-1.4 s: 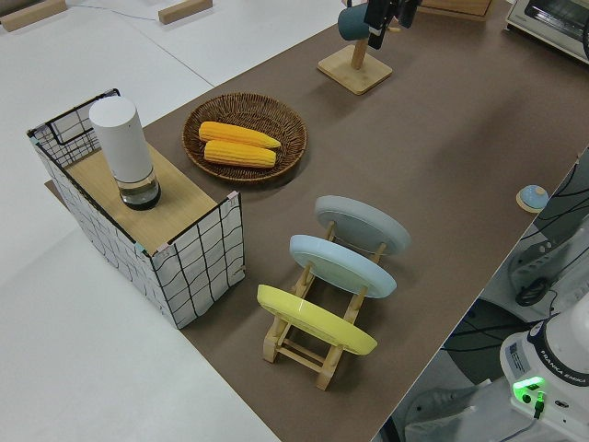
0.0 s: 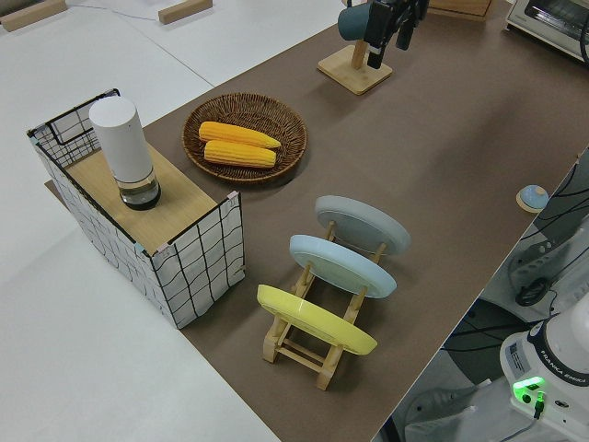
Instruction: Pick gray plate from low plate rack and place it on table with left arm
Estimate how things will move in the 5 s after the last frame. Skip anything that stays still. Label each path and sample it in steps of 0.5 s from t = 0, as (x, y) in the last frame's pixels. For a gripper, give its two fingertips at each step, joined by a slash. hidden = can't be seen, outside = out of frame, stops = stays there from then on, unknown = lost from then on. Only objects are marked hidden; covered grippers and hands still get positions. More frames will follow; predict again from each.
gray plate: (363, 226) (363, 226) (363, 226) (363, 225) (363, 225) (363, 224) (363, 220) (373, 200) (383, 179) (398, 153) (434, 103)
black robot gripper: (374, 66)/(401, 48) (350, 128)/(378, 105) (327, 189)/(356, 162) (332, 205)/(353, 184) (341, 213)/(353, 200) (348, 219)/(353, 213) (346, 215)/(352, 209) (356, 194)/(361, 187) (366, 172)/(371, 166) (383, 145)/(387, 139) (425, 97)/(428, 91)

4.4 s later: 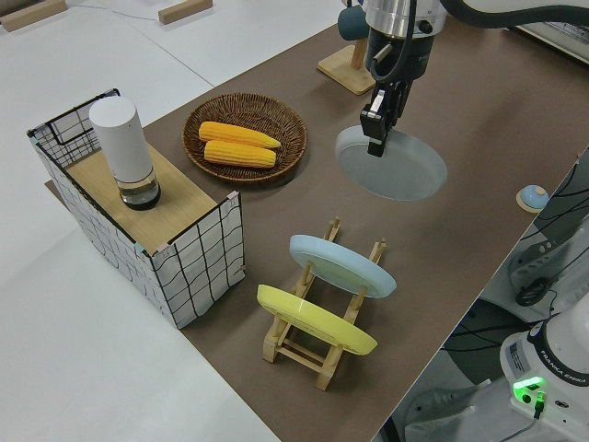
gray plate: (391, 163) (427, 113) (430, 117) (424, 135) (419, 150) (417, 153) (416, 155) (414, 158) (396, 181) (391, 188) (391, 188)
black robot gripper: (375, 155)/(379, 148) (417, 106)/(420, 101) (420, 111)/(423, 106) (414, 130)/(416, 125) (408, 146)/(410, 141) (407, 148)/(409, 143) (406, 151)/(407, 146) (403, 154)/(405, 148) (401, 155)/(410, 132) (396, 128)/(411, 102) (390, 90)/(411, 66)

